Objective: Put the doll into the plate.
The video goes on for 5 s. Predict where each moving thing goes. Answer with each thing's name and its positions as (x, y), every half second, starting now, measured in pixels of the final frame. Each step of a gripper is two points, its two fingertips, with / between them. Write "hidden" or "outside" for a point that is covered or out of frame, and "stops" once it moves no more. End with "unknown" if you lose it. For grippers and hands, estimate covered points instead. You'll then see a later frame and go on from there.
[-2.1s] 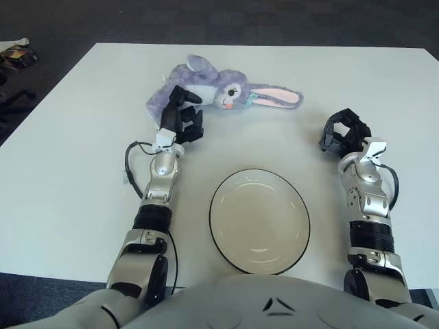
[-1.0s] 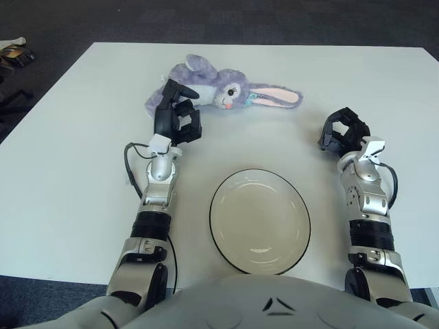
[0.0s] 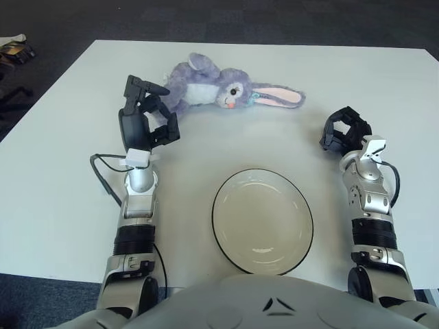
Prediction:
left gripper: (174, 113)/(169, 93) (175, 114)/(166, 91) (175, 116)/(163, 89) (178, 119)/(158, 81) (182, 123)/(153, 72) (188, 126)/(152, 67) (195, 127)/(160, 72) (203, 127)/(167, 76) (203, 119)/(166, 73) (201, 109)/(162, 67) (198, 107)/(156, 67)

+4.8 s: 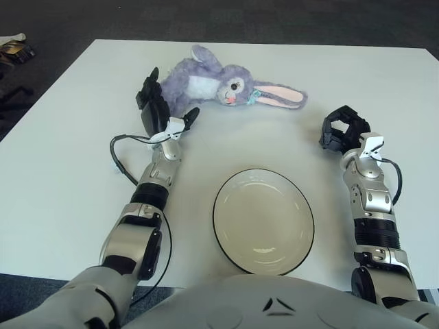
purple plush rabbit doll: (216, 86) (216, 86) (216, 86) (217, 86) (219, 85) (222, 86) (224, 87) (226, 88) (228, 89) (230, 89) (234, 93)
left gripper: (199, 108)/(157, 67) (196, 106)/(153, 66) (196, 105)/(157, 68) (197, 105)/(165, 72) (197, 104)/(171, 78) (195, 102)/(176, 82) (193, 102)/(179, 85) (191, 104)/(181, 87) (191, 106)/(182, 90) (192, 106)/(185, 88) (195, 110)/(188, 91)

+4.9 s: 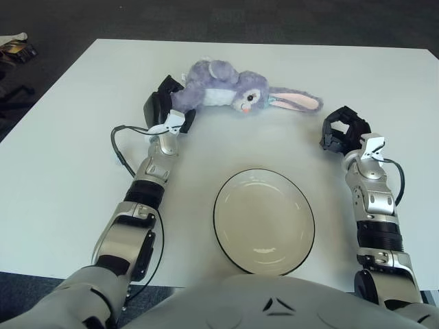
purple plush rabbit doll: (233, 92) (237, 96) (236, 98) (236, 101) (235, 104) (232, 96) (230, 92) (232, 92) (235, 94) (237, 94) (238, 96)
left gripper: (194, 109)/(187, 90) (198, 114)/(192, 93) (195, 113)/(194, 93) (193, 113)/(195, 94) (190, 112)/(197, 95) (188, 84)/(196, 72) (187, 68)/(197, 60) (189, 65)/(199, 57) (191, 65)/(201, 58) (194, 67)/(203, 59) (197, 69)/(206, 60)
right gripper: (327, 121)/(329, 118) (327, 121)/(329, 118) (327, 121)/(329, 118) (326, 121)/(328, 118) (326, 121)/(328, 118) (325, 121)/(326, 118) (323, 122)/(324, 119) (315, 125)/(316, 122) (301, 123)/(307, 118) (289, 117)/(298, 104) (279, 111)/(289, 84)

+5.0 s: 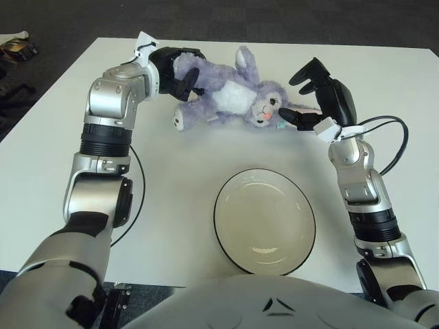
purple plush rabbit doll: (238, 96) (242, 97) (245, 98) (248, 99) (250, 100) (252, 101) (253, 103) (253, 106) (255, 108) (257, 113) (260, 116)
left gripper: (197, 69)/(206, 60) (201, 69)/(210, 61) (205, 70)/(215, 62) (209, 71)/(218, 63) (211, 70)/(221, 63) (214, 70)/(225, 63) (217, 71)/(226, 66) (218, 70)/(226, 68) (222, 71)/(230, 66) (224, 73)/(230, 68) (226, 74)/(233, 67)
right gripper: (279, 111)/(289, 84) (272, 105)/(279, 69) (266, 99)/(269, 55) (261, 95)/(260, 44) (260, 95)/(259, 46) (259, 95)/(257, 49) (257, 98)/(254, 54) (254, 105)/(254, 60) (255, 110)/(252, 69) (254, 117)/(250, 79) (253, 124)/(248, 86)

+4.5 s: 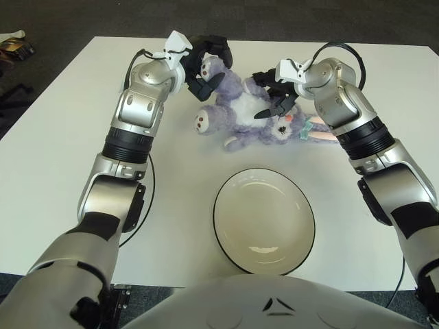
purple plush rabbit doll: (257, 113) (260, 116) (263, 119) (266, 122) (268, 123) (269, 124) (270, 124) (273, 124) (275, 124) (277, 123) (282, 116)
left gripper: (224, 73)/(230, 68) (226, 74)/(233, 67) (229, 74)/(236, 66) (231, 74)/(238, 66) (232, 72)/(238, 64) (233, 69)/(239, 63) (234, 67)/(238, 61) (232, 66)/(236, 61) (227, 64)/(231, 59) (223, 61)/(225, 57) (216, 61)/(216, 59)
right gripper: (254, 117)/(250, 79) (253, 124)/(248, 86) (252, 131)/(246, 93) (252, 137)/(245, 99) (254, 139)/(246, 102) (257, 142)/(248, 105) (259, 143)/(250, 107) (262, 140)/(254, 104) (267, 137)/(260, 101) (272, 134)/(266, 99) (284, 130)/(275, 95)

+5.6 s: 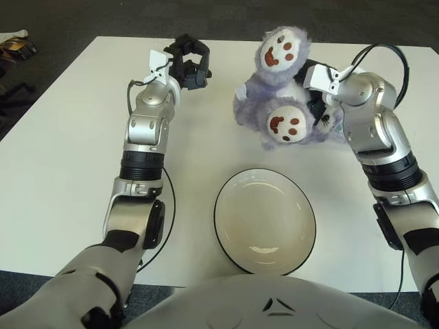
purple plush rabbit doll: (289, 101) (296, 98) (301, 106) (305, 114) (308, 135) (313, 158) (311, 172) (310, 176) (309, 175) (310, 174) (311, 178)
left gripper: (205, 57)/(208, 54) (204, 58)/(206, 56) (207, 59)/(209, 57) (209, 60)/(211, 58) (211, 61)/(214, 59) (212, 62)/(215, 59) (214, 61)/(216, 59) (214, 60)/(217, 57) (217, 56)/(219, 52) (221, 51)/(223, 48) (224, 49)/(227, 46)
right gripper: (307, 122)/(294, 78) (320, 108)/(300, 77) (318, 115)/(290, 82) (316, 123)/(281, 88) (310, 145)/(267, 103) (308, 165)/(260, 119) (306, 176)/(257, 126) (305, 178)/(258, 125) (303, 174)/(258, 119) (301, 172)/(256, 112) (298, 173)/(254, 106)

